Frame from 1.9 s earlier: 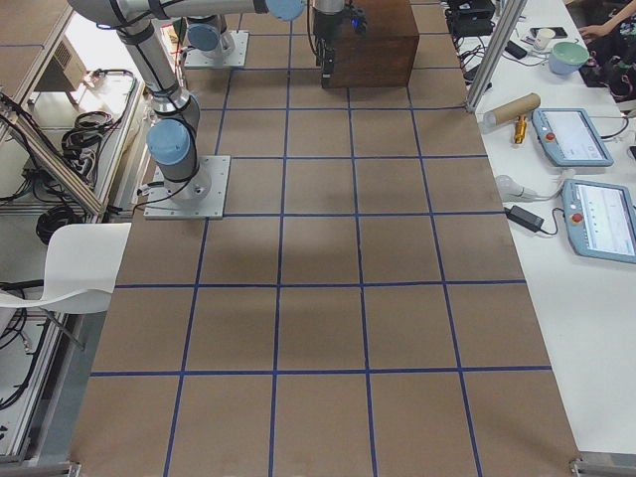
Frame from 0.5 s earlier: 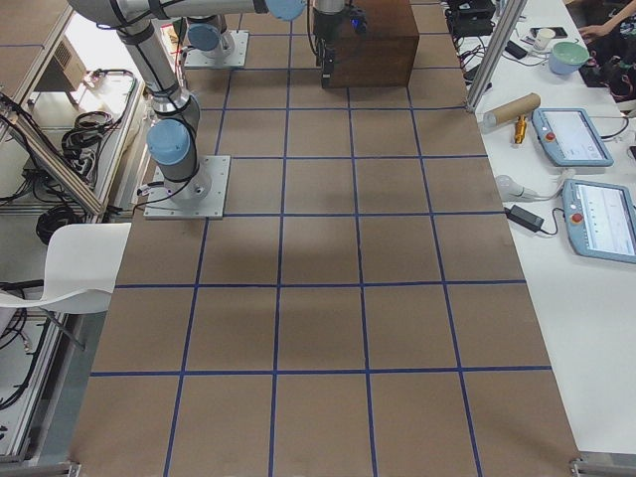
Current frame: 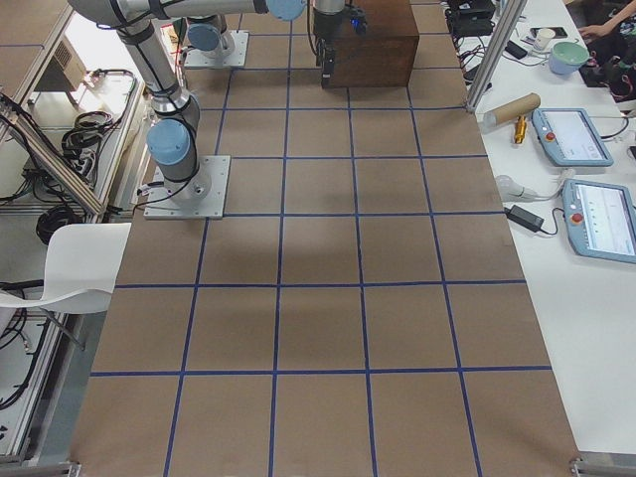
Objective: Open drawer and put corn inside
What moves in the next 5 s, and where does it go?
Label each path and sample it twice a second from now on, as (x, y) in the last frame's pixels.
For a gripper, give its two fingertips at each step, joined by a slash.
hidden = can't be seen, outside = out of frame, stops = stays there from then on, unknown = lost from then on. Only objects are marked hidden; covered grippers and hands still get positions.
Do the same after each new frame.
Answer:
robot's left gripper: outside outside outside outside outside outside/(351, 2) (348, 8)/(351, 11) (346, 15)/(350, 17) (346, 19)/(350, 21) stops

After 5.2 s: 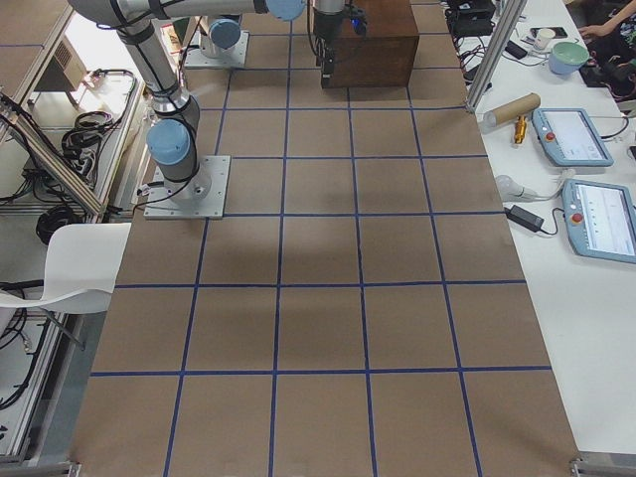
robot's left gripper: (347, 19)/(350, 21) (346, 17)/(349, 19) (345, 15)/(348, 17) (342, 10)/(345, 13) (341, 8)/(344, 11) (339, 5)/(342, 8) (339, 2)/(342, 5) outside/(343, 3) outside outside outside/(339, 1)

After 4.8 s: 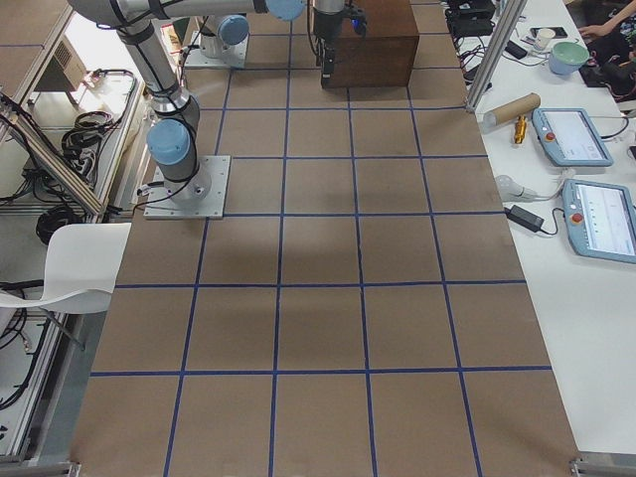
robot's left gripper: outside outside/(337, 7) (336, 7)/(335, 16) (335, 11)/(334, 20) (335, 12)/(335, 20) (335, 16)/(335, 18) (335, 16)/(335, 17) (336, 15)/(336, 16) outside outside outside

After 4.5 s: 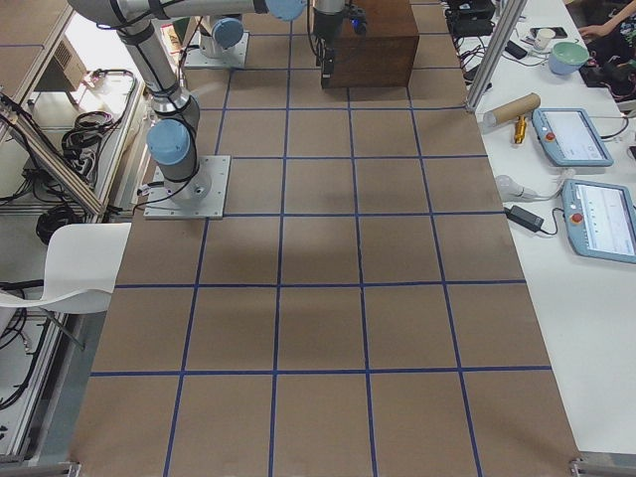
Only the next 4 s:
robot's left gripper: outside outside (348, 6)/(348, 6) (347, 2)/(348, 8) outside/(350, 5) outside outside outside outside

